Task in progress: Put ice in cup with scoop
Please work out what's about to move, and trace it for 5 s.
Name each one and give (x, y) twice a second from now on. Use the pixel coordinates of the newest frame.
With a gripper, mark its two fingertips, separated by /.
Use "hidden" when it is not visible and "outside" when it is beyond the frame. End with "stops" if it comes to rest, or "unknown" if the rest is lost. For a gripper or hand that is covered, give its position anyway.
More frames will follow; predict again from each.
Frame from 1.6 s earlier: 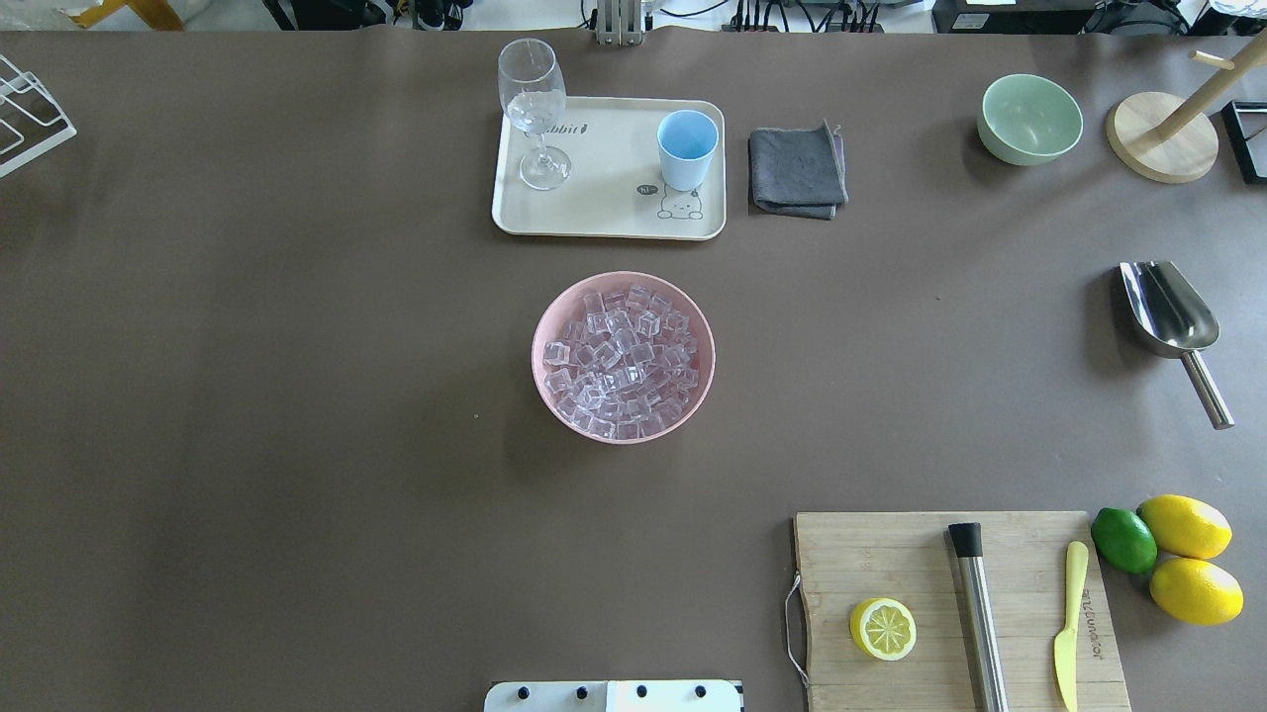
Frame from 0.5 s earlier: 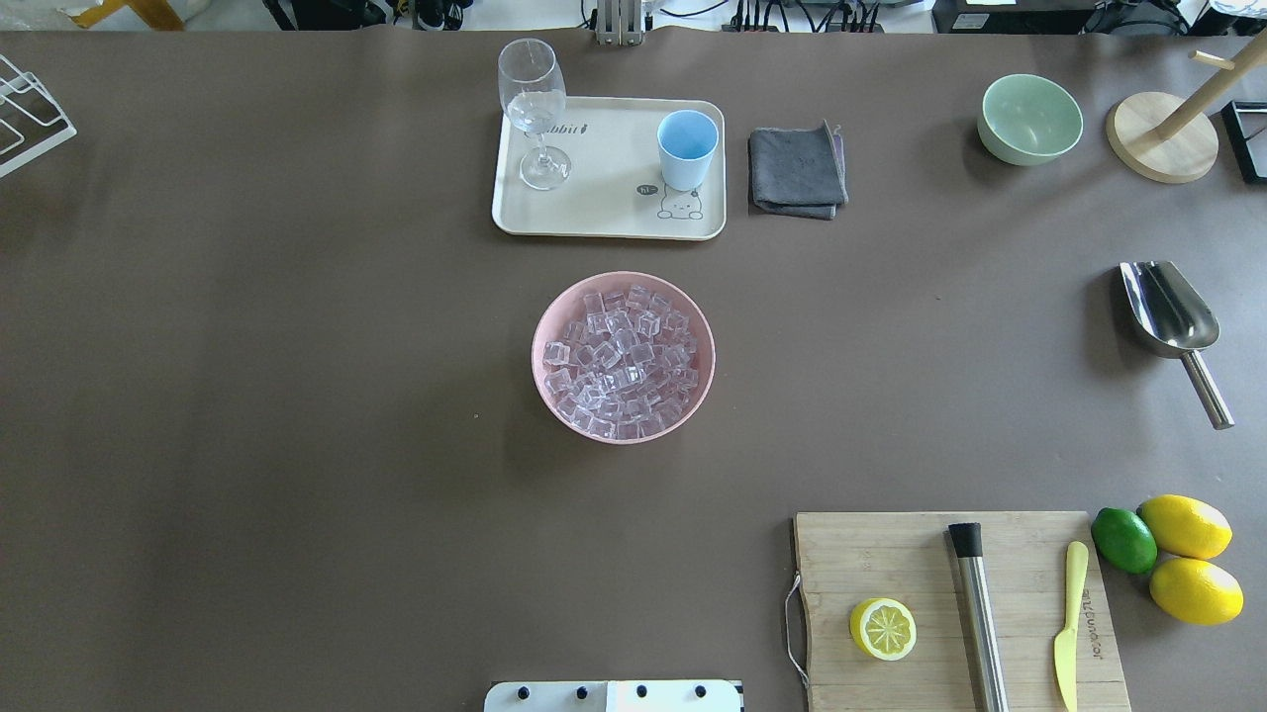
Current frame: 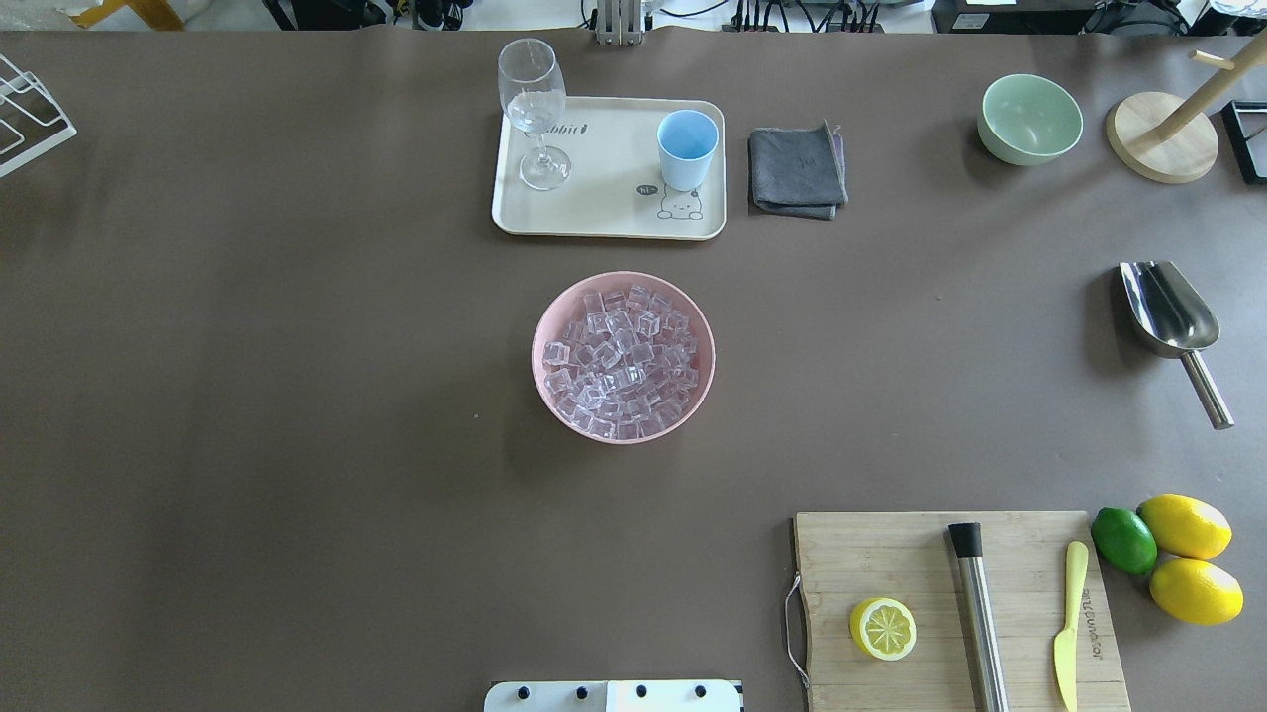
metal scoop: (1176, 330) (1176, 330) (1176, 330) (1176, 330) (1176, 332) (1176, 327) (1169, 279) (1120, 206) (1115, 186) (1073, 191) (950, 226)
robot's left gripper: outside outside outside outside (33, 242)/(85, 275) (174, 270)/(207, 311) (283, 300)/(297, 355) (376, 333)/(375, 400) (482, 345)/(479, 415) (527, 373)/(522, 444) (535, 364)/(532, 434)
robot's right gripper: outside (1236, 328)/outside (1198, 360)/outside (1171, 384)/(1237, 386) (1159, 398)/(1214, 398) (1187, 413)/(1203, 411) (1208, 361)/(1224, 355) (1174, 284)/(1187, 275) (1195, 260)/(1209, 249) (1165, 265)/(1176, 252) (1050, 283)/(1059, 266)

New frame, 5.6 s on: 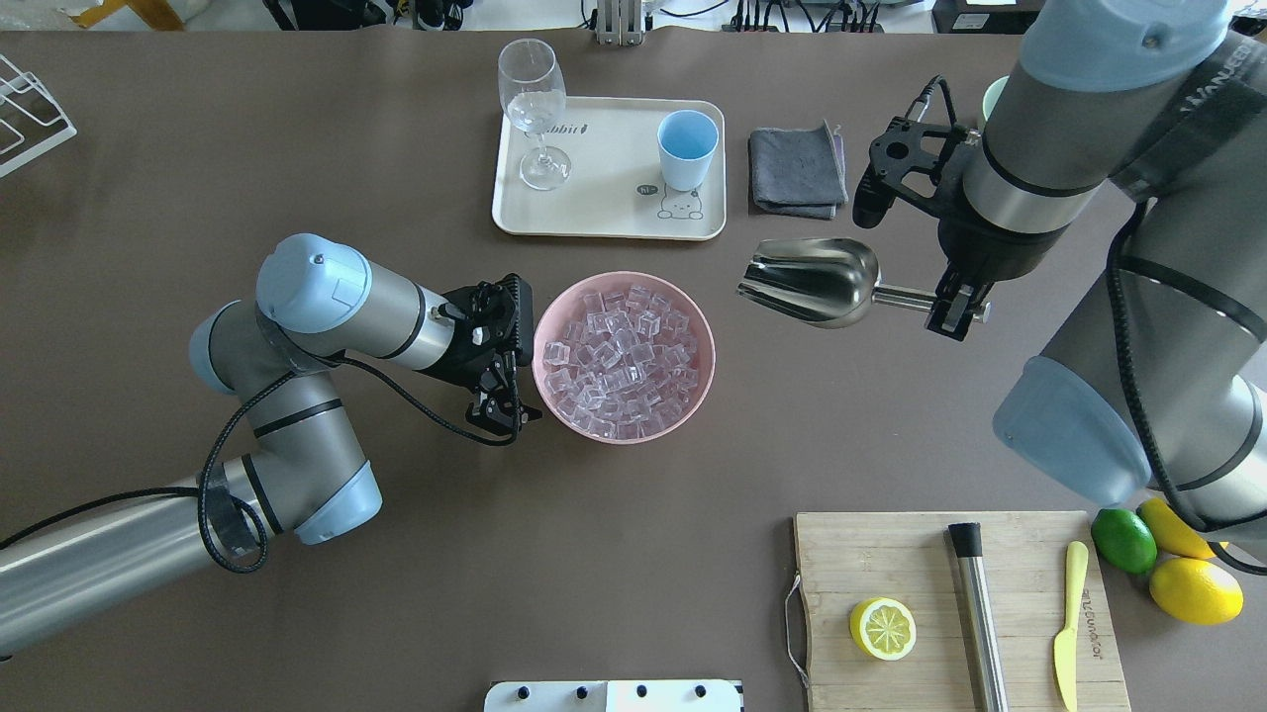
metal scoop: (839, 287) (807, 319) (775, 345) (745, 358) (709, 364) (681, 365) (662, 373) (655, 380) (654, 381) (653, 382) (669, 370)
robot's right gripper: (934, 329)/(941, 311) (920, 355)/(927, 336) (874, 366)/(878, 346) (829, 378)/(832, 358) (810, 385)/(813, 365) (779, 376)/(781, 357) (774, 383)/(776, 365) (772, 393)/(774, 375) (763, 409)/(766, 393) (751, 421)/(754, 405) (769, 414)/(772, 397)

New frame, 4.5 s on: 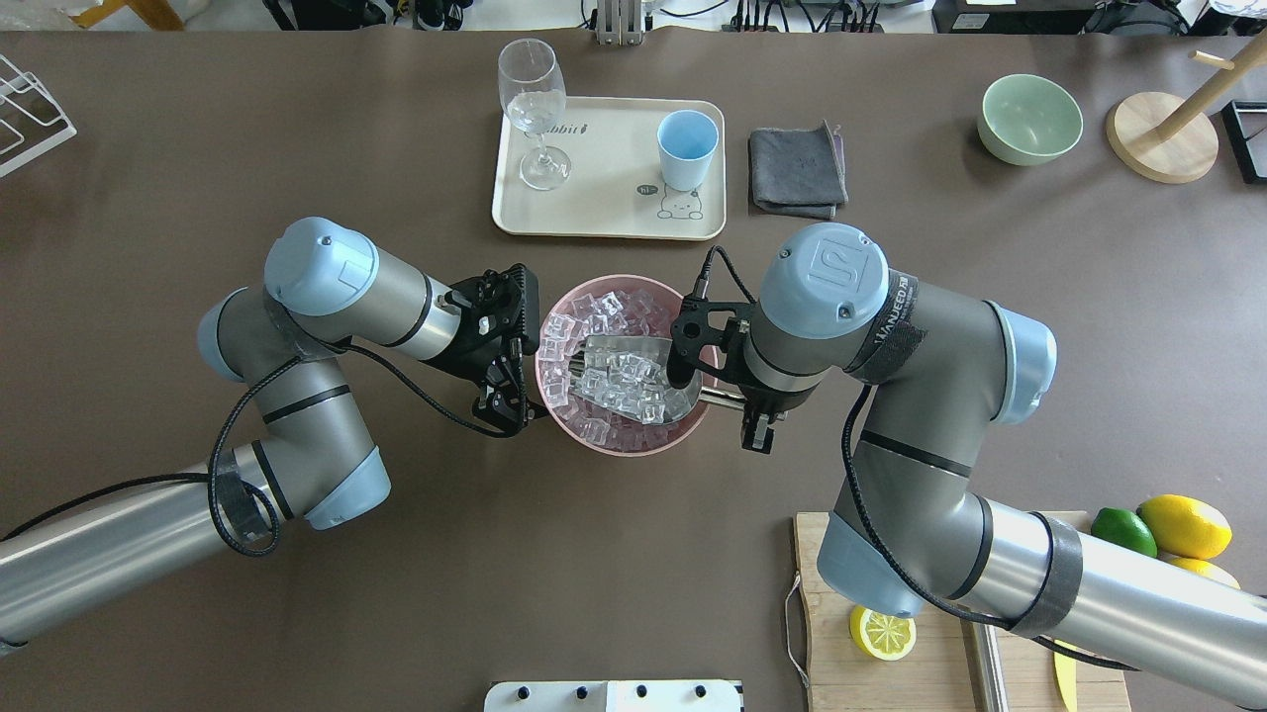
metal scoop: (653, 382) (670, 369) (727, 300) (807, 223) (821, 180) (809, 157) (794, 138) (780, 121) (782, 127) (783, 133) (778, 137)
clear ice cubes: (626, 378) (637, 363) (698, 293) (782, 211) (798, 166) (784, 144) (764, 128) (745, 113) (731, 122) (717, 131) (707, 136)
robot's left gripper: (539, 346)/(540, 413) (539, 345)/(540, 411) (535, 343)/(535, 409) (519, 341)/(519, 407) (493, 344)/(492, 410) (433, 336)/(432, 404) (310, 254)/(320, 318) (103, 188)/(154, 233) outside/(5, 225) outside outside
robot's right gripper: (751, 423)/(754, 406) (770, 412)/(773, 396) (810, 366)/(815, 350) (877, 300)/(887, 287) (888, 256)/(898, 246) (868, 217)/(879, 207) (860, 179)/(871, 168) (857, 166)/(867, 154) (862, 163)/(873, 151) (867, 168)/(877, 155) (873, 169)/(883, 156)

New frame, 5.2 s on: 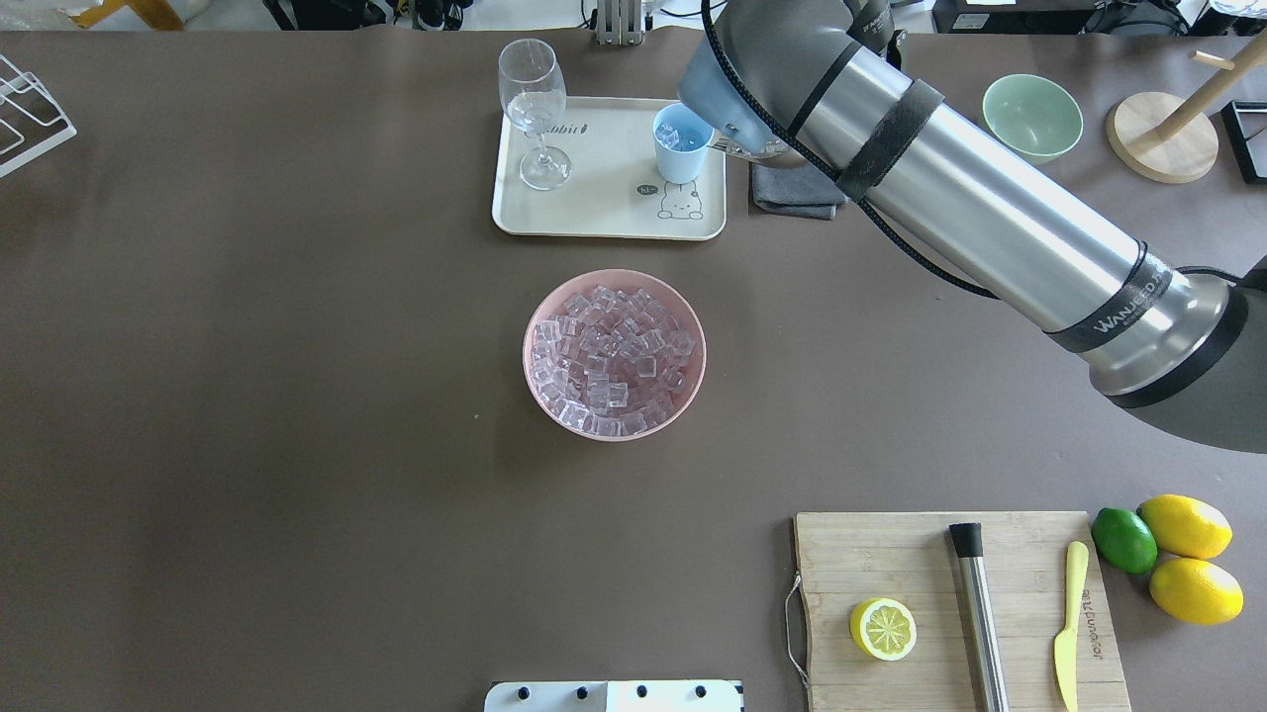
metal scoop: (774, 138) (770, 137) (774, 135) (825, 122) (1017, 148) (1178, 234) (1233, 294) (1236, 319) (1228, 338) stops
robot's right gripper: (877, 167)/(886, 154) (879, 159)/(887, 145) (877, 155)/(886, 142) (913, 162)/(923, 149) (1073, 229)/(1088, 220) (1208, 327)/(1227, 324) (1258, 393)/outside (1260, 405)/outside outside outside outside

